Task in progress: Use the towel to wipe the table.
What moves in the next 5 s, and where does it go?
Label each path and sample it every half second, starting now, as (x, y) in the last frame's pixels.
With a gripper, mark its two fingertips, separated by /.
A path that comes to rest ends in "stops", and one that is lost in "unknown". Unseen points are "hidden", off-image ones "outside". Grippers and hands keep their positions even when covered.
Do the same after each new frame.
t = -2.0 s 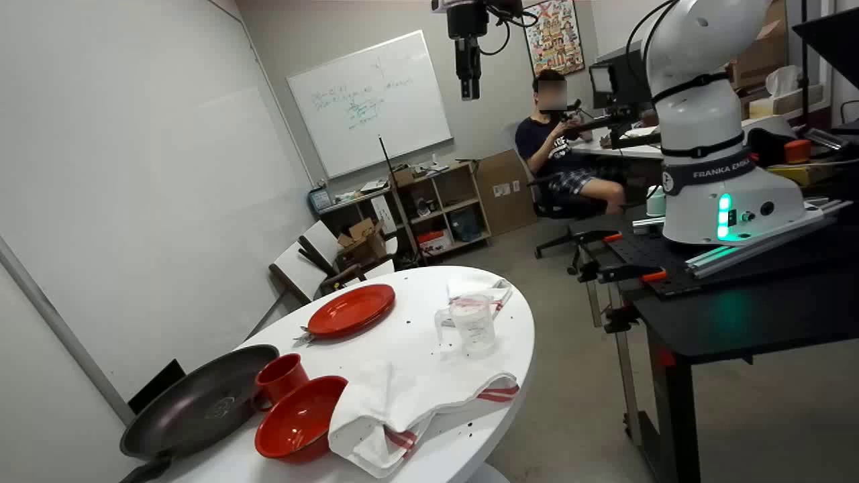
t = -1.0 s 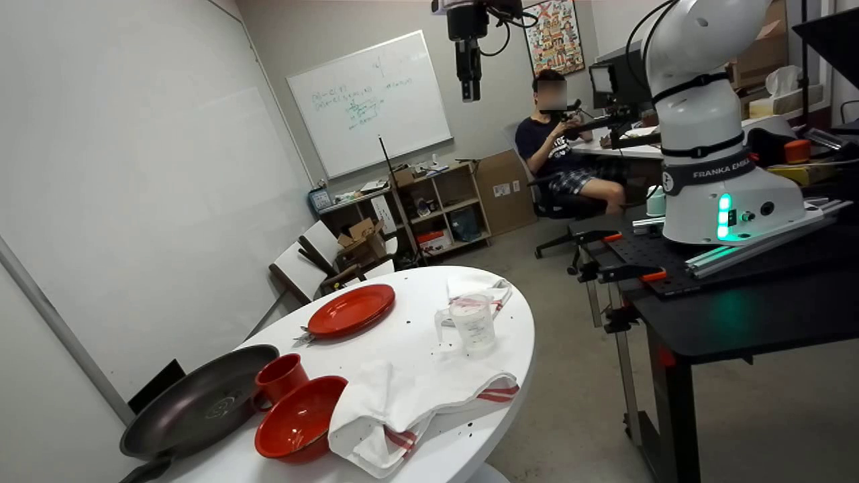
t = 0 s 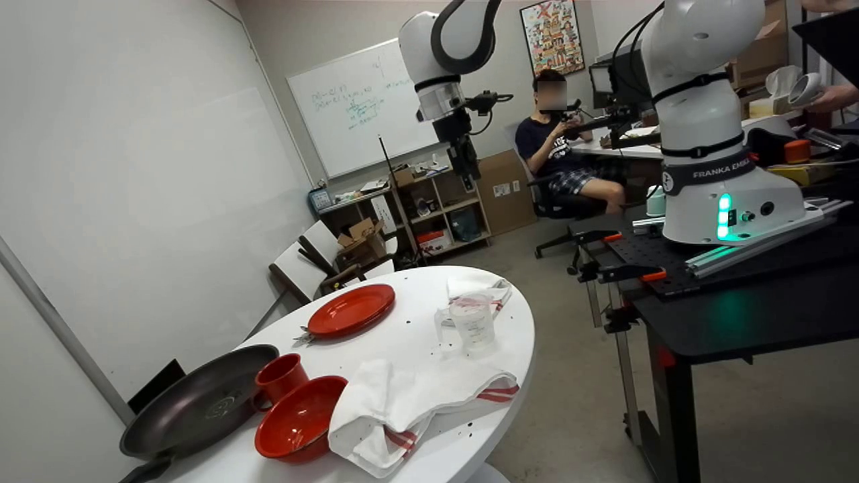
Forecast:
white towel with red stripes: (474, 302) (474, 302) (474, 302) (474, 302) (474, 302) (474, 302) (474, 302) (474, 300) (470, 302) (457, 312) (441, 323)
gripper: (476, 180)/(471, 192) (480, 217)/(475, 231) (486, 235)/(483, 251) (480, 253)/(479, 269) (468, 266)/(469, 281) (480, 279)/(482, 294) (479, 287)/(481, 302) (478, 294)/(478, 300) (480, 301)/(480, 301) (466, 314)/(466, 314) (453, 326)/(453, 326)

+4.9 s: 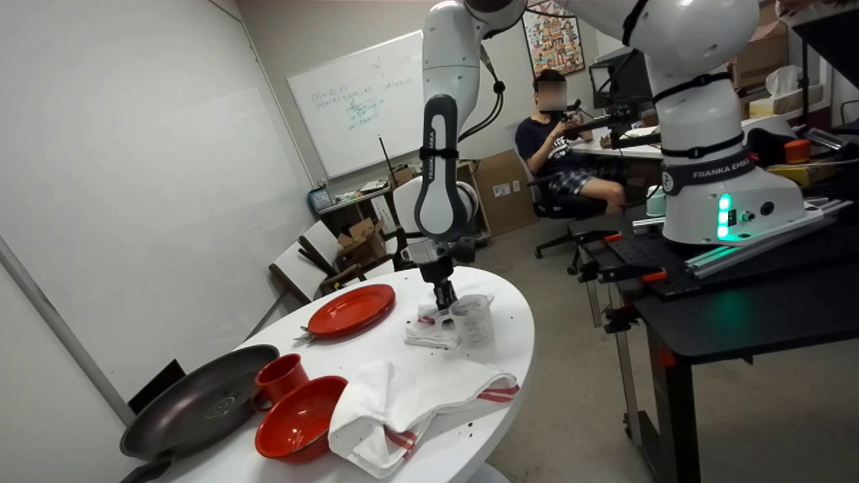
white towel with red stripes: (443, 322) (429, 331) (395, 342) (371, 349) (376, 349) (390, 339) (420, 316) (430, 319) (436, 327) (437, 332) (429, 335)
gripper: (454, 325)/(454, 325) (446, 333)/(446, 333) (401, 349)/(401, 349) (368, 349)/(368, 349) (385, 359)/(385, 359) (398, 345)/(398, 345) (429, 317)/(429, 317) (448, 313)/(448, 313) (452, 326)/(452, 326) (455, 330)/(455, 330) (444, 333)/(444, 333)

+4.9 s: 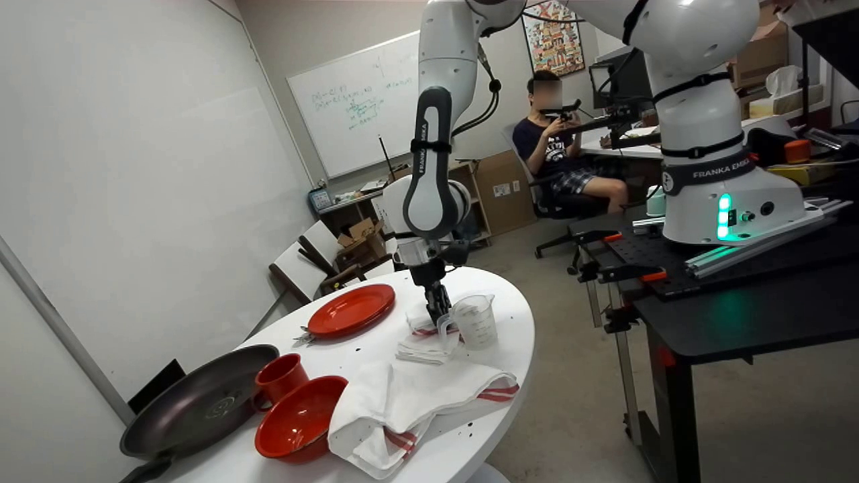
white towel with red stripes: (431, 334) (413, 342) (386, 348) (361, 351) (361, 349) (386, 339) (407, 325) (431, 309) (458, 298) (485, 298) (496, 299)
gripper: (447, 332)/(447, 332) (415, 339)/(415, 339) (387, 353)/(387, 353) (358, 357)/(358, 357) (361, 355)/(361, 355) (394, 345)/(394, 345) (418, 325)/(418, 325) (437, 296)/(437, 296) (464, 285)/(464, 285) (493, 282)/(493, 282) (506, 282)/(506, 282)

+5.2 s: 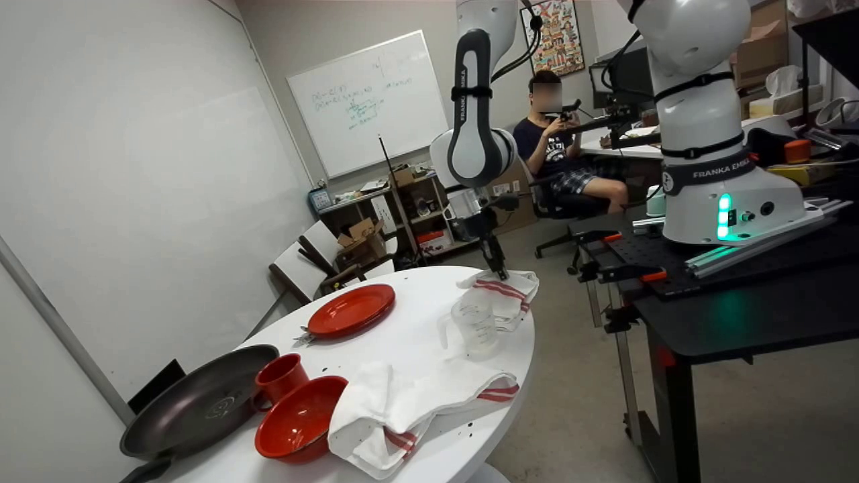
white towel with red stripes: (498, 299) (469, 297) (461, 299) (458, 307) (449, 316) stops
gripper: (504, 282)/(504, 282) (466, 277)/(466, 277) (454, 281)/(454, 281) (449, 299)/(449, 299) (433, 309)/(433, 310) (423, 292)/(420, 300) (399, 253)/(389, 259) (379, 206)/(367, 205) (392, 173)/(382, 167) (425, 159)/(421, 151) (455, 148)/(459, 143)

